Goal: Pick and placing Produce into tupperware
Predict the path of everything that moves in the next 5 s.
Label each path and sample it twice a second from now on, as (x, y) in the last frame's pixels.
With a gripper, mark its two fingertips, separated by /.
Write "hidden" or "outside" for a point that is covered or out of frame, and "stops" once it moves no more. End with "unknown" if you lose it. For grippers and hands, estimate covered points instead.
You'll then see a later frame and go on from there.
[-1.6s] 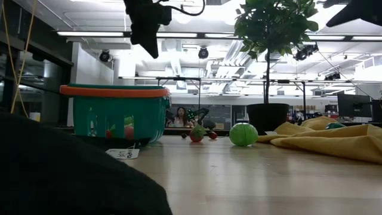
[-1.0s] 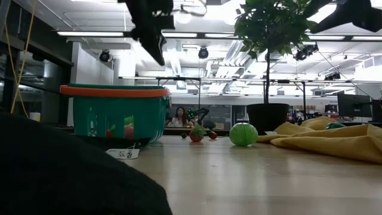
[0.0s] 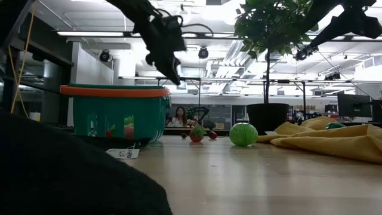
robot's left gripper: (178, 75)/(177, 75) (178, 95)/(177, 95) (181, 98)/(181, 98) (176, 100)/(178, 99) (172, 101)/(175, 100) (173, 98)/(176, 98) (179, 97)/(181, 96) (178, 100)/(181, 100) (181, 107)/(184, 107) (183, 108)/(190, 106) (183, 112)/(189, 110)

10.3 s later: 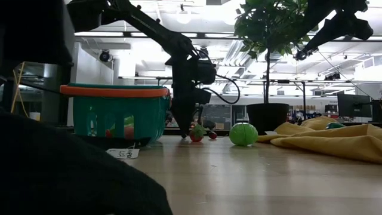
robot's left gripper: (184, 123)/(186, 123) (185, 123)/(185, 123) (186, 123)/(185, 123) (187, 122)/(186, 123) (188, 122)/(186, 123) (188, 122)/(185, 123) (187, 123)/(183, 123) (186, 122)/(182, 123) (189, 117)/(186, 118) (189, 113)/(185, 114) (189, 113)/(184, 113)

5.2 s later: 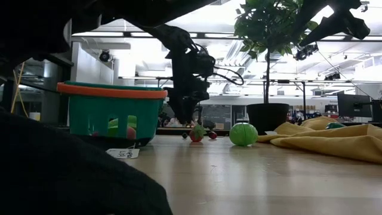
robot's left gripper: (188, 114)/(183, 114) (188, 113)/(183, 114) (193, 113)/(189, 113) (190, 113)/(186, 112) (186, 119)/(180, 119) (187, 123)/(181, 123) (188, 123)/(183, 123) (189, 122)/(183, 122) (189, 122)/(183, 122) (188, 127)/(182, 127) (189, 127)/(183, 127)

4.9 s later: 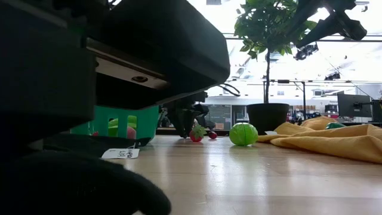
small dark grape: (184, 136) (184, 136) (184, 136) (184, 136) (184, 136) (184, 136) (184, 136) (185, 134) (189, 122) (184, 105) (172, 86)
robot's left gripper: (189, 127)/(183, 127) (188, 127)/(183, 127) (187, 127)/(184, 126) (187, 127)/(184, 127) (189, 127)/(184, 127) (187, 127)/(185, 127) (187, 127)/(185, 127) (187, 125)/(185, 125) (192, 114)/(190, 114) (185, 96)/(183, 95) (170, 74)/(169, 73)

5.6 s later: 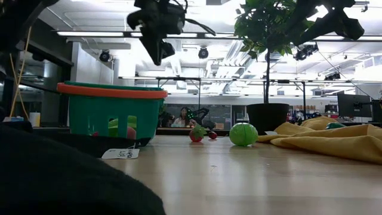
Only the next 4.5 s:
small dark grape: (158, 63) (137, 67) (116, 70) hidden hidden hidden hidden hidden hidden hidden
robot's left gripper: (157, 53)/(156, 52) (129, 43)/(128, 41) (115, 56)/(113, 54) (119, 84)/(117, 83) (115, 102)/(114, 101) (119, 101)/(118, 100) (119, 101)/(116, 99) (119, 101)/(116, 98) (143, 67)/(140, 62) (163, 29)/(160, 25)
robot's right gripper: (283, 34)/(293, 45) (282, 33)/(292, 44) (281, 32)/(291, 43) (280, 31)/(289, 42) (278, 33)/(288, 44) (274, 35)/(284, 45) stops

